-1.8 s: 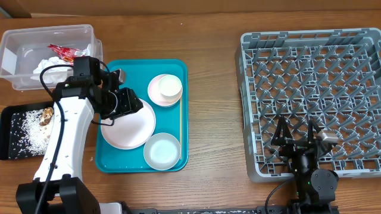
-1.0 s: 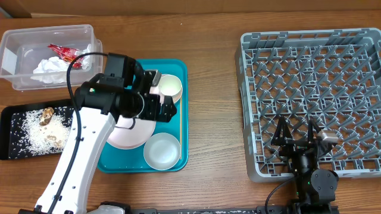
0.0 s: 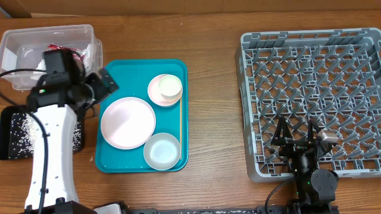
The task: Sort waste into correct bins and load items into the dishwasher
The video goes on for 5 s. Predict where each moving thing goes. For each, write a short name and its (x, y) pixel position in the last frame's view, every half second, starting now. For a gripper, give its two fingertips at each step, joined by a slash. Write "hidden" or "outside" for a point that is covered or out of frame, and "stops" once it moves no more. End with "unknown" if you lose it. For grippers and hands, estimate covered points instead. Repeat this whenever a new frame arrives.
robot's left gripper: (90, 102)/(114, 83) (84, 104)/(107, 83) (62, 104)/(84, 81) (42, 125)/(60, 97) stops
robot's right gripper: (281, 118)/(310, 120) (281, 118)/(310, 120) (260, 129)/(269, 124) (265, 140)/(269, 127) (257, 111)/(278, 97) (157, 148)/(185, 128) (137, 166)/(162, 146) (141, 167)/(159, 152) (144, 171)/(156, 161) (147, 166)/(153, 161) (149, 164)/(151, 163)

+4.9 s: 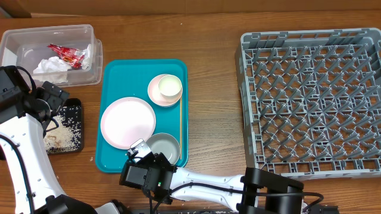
grey bowl: (162, 151) (165, 149) (214, 106) (282, 65) (304, 61) (299, 71) (296, 76) (295, 78) (293, 79) (294, 81) (301, 90)
robot's right gripper: (148, 165)/(151, 162) (150, 162)/(150, 161) (176, 122)/(176, 122) (294, 61)/(294, 61) (287, 52)/(287, 52) (295, 59)/(295, 59) (301, 65)/(301, 65) (301, 65)/(301, 65) (294, 66)/(294, 66) (298, 66)/(298, 67) (315, 73)/(316, 77)

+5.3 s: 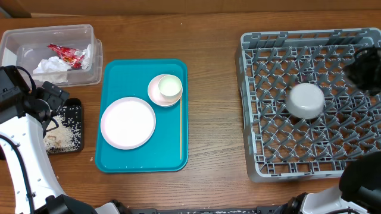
robot's right gripper: (346, 69)/(349, 74) (296, 60)/(318, 76) (187, 62)/(214, 59) (152, 82)/(170, 75) (157, 90)/(167, 85) (158, 91)/(167, 87) (156, 95)/(163, 91) (159, 92)/(163, 90) (161, 95)/(165, 93) (156, 78)/(156, 77) (235, 24)/(235, 24)

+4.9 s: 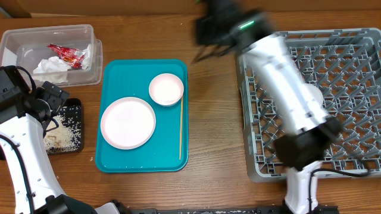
white cup: hidden (283, 43) (290, 62) (290, 63) (280, 51) (278, 53) (280, 53) (282, 53) (281, 53) stops
robot's right gripper: (208, 31)/(208, 31) (288, 36)/(288, 36) (294, 60)/(294, 60) (303, 55)/(303, 55) (285, 45)/(285, 45) (284, 46)/(284, 46) (284, 45)/(284, 45) (287, 46)/(287, 46) (295, 47)/(295, 48) (282, 44)/(282, 44) (283, 48)/(284, 49)

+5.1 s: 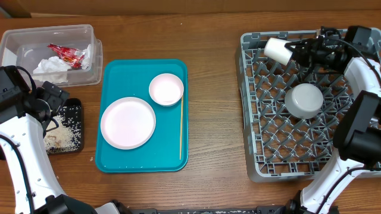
white cup: (279, 51) (288, 57) (289, 61) (289, 62) (291, 64) (292, 66) stops
robot's right gripper: (285, 48)/(285, 50) (300, 57)/(300, 61) (323, 50)/(326, 55) (279, 45)/(279, 45) (285, 54)/(285, 54) (301, 58)/(301, 59) (267, 37)/(282, 41) (164, 69)/(188, 62) (151, 104)/(165, 95) (155, 101)/(162, 96) (159, 100)/(159, 100)

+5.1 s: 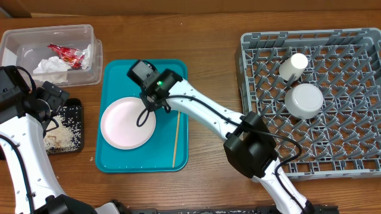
small pink bowl: hidden hidden (349, 83) (325, 98) (295, 119) (301, 127) (307, 134) (315, 144) (314, 145) stops
robot's right gripper: (158, 98)/(158, 98) (186, 63)/(186, 63) (319, 38)/(320, 38) (302, 86)/(302, 86) (301, 109)/(301, 109) (309, 117)/(309, 117) (319, 118)/(319, 120) (344, 127)/(345, 130) (336, 127)/(336, 127) (319, 125)/(319, 125) (317, 140)/(317, 140)

